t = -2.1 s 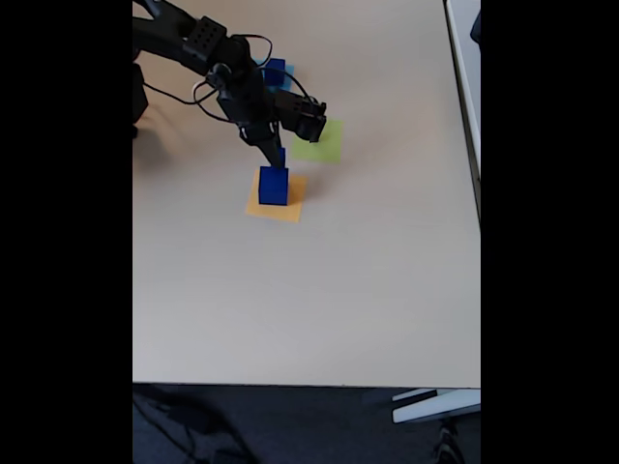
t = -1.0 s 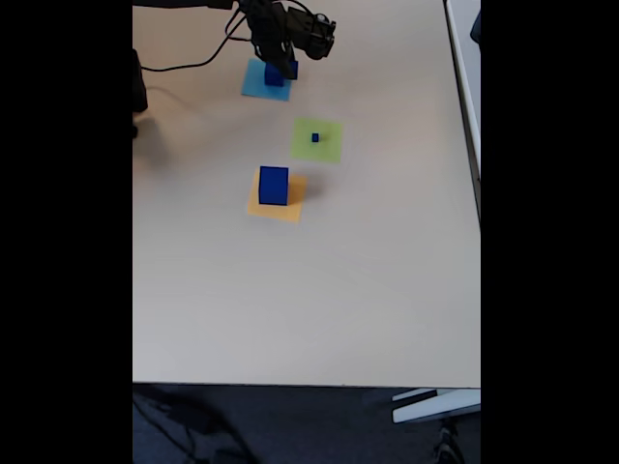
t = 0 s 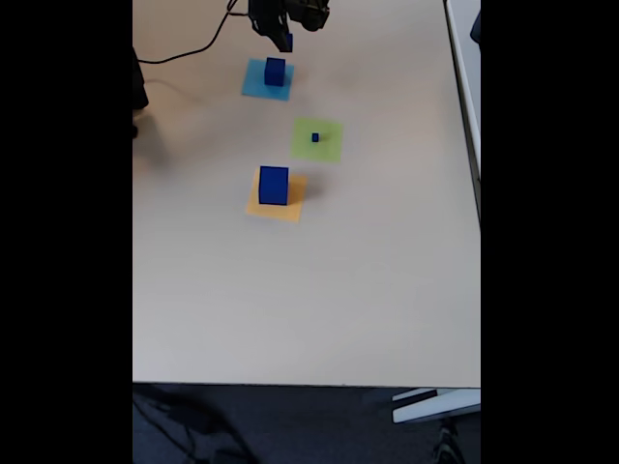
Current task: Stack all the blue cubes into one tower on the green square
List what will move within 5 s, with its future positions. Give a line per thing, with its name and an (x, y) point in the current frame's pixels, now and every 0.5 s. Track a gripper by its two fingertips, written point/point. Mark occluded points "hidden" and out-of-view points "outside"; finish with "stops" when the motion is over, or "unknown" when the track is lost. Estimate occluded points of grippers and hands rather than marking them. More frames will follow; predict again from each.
small blue cube: (286, 43) (277, 53) (275, 57) (279, 55) (280, 58) (281, 56) (281, 57) (281, 58) stops
gripper: (292, 41)/(291, 48) (280, 51)/(279, 57) (277, 57)/(276, 63) (282, 52)/(281, 59) (284, 54)/(283, 61) (285, 53)/(284, 59) (285, 53)/(284, 60) (285, 53)/(284, 62) (283, 56)/(281, 67) (303, 37)/(302, 69) (359, 32)/(371, 66)

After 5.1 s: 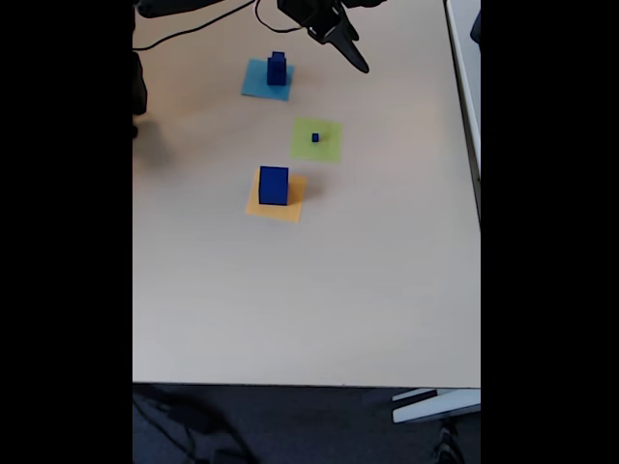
gripper: (360, 40)/(371, 73) (350, 83)/(357, 114) (337, 100)/(342, 129) (327, 115)/(331, 143) (321, 124)/(324, 150) (320, 128)/(322, 150) (319, 129)/(321, 143) (319, 129)/(319, 135) (318, 129)/(318, 131) (322, 108)/(322, 111) (316, 70)/(317, 72)

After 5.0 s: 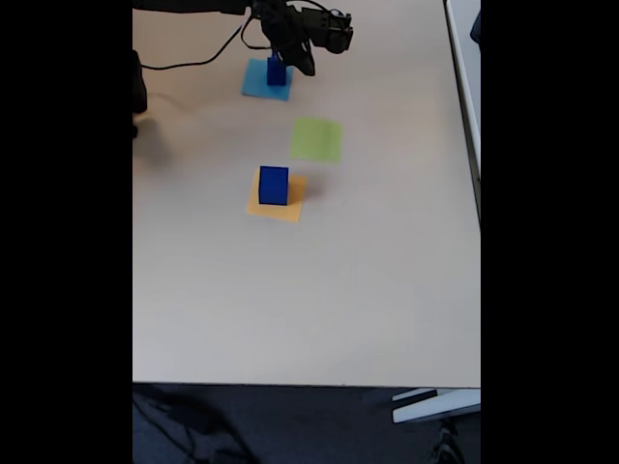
gripper: (316, 68)/(316, 71) (306, 48)/(306, 50) (293, 48)/(293, 51) (290, 49)/(290, 51) (286, 52)/(286, 54) (283, 52)/(283, 54) (283, 52)/(283, 55) (284, 53)/(284, 61) (299, 32)/(301, 50) (322, 25)/(339, 58) (320, 105)/(332, 144)

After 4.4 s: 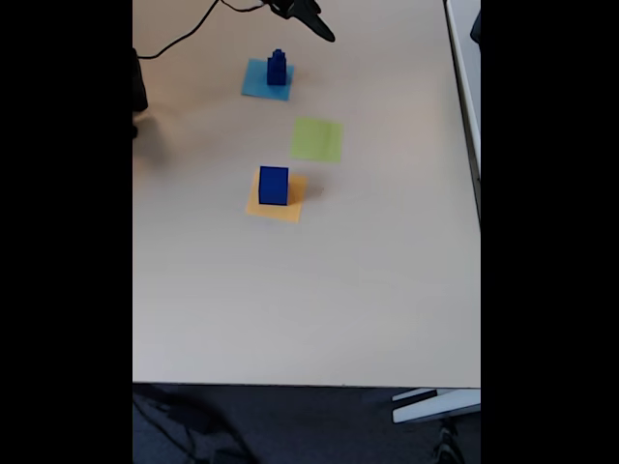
gripper: (323, 12)/(337, 41) (320, 88)/(332, 128) (317, 130)/(328, 167) (289, 137)/(299, 174) (273, 148)/(281, 186) (276, 150)/(284, 189) (271, 159)/(277, 199) (276, 162)/(280, 201) (273, 167)/(275, 203) (274, 168)/(276, 188) (277, 166)/(279, 185)

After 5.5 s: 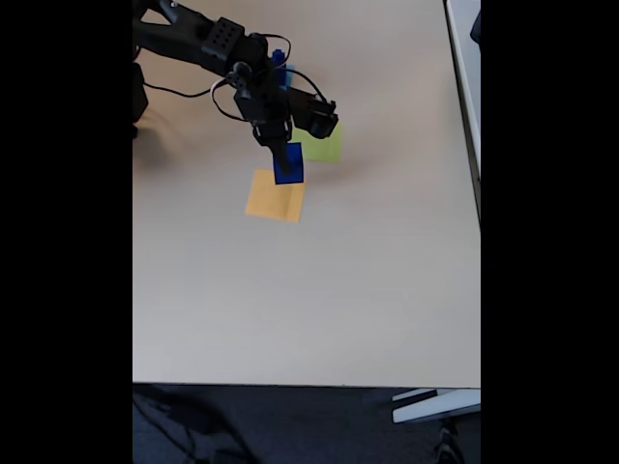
large blue cube: (288, 163) (306, 142) (311, 137) (314, 133) (316, 127) stops
gripper: (288, 150)/(289, 169) (310, 129)/(309, 148) (312, 124)/(311, 143) (317, 116)/(317, 135) (320, 111)/(319, 130) (319, 113)/(317, 131) (319, 114)/(318, 133) (323, 112)/(322, 145) (347, 91)/(355, 122) (341, 61)/(349, 93) (359, 22)/(384, 32)

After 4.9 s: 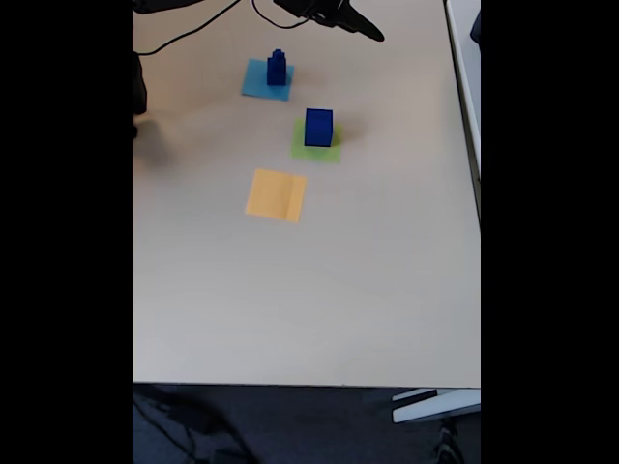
gripper: (359, 30)/(384, 42) (353, 1)/(376, 16) (303, 1)/(308, 42) (300, 15)/(305, 49) (285, 21)/(289, 51) (286, 34)/(290, 62) (278, 39)/(281, 66) (280, 42)/(284, 69) (282, 46)/(285, 67) (282, 48)/(283, 60) (282, 49)/(283, 60)

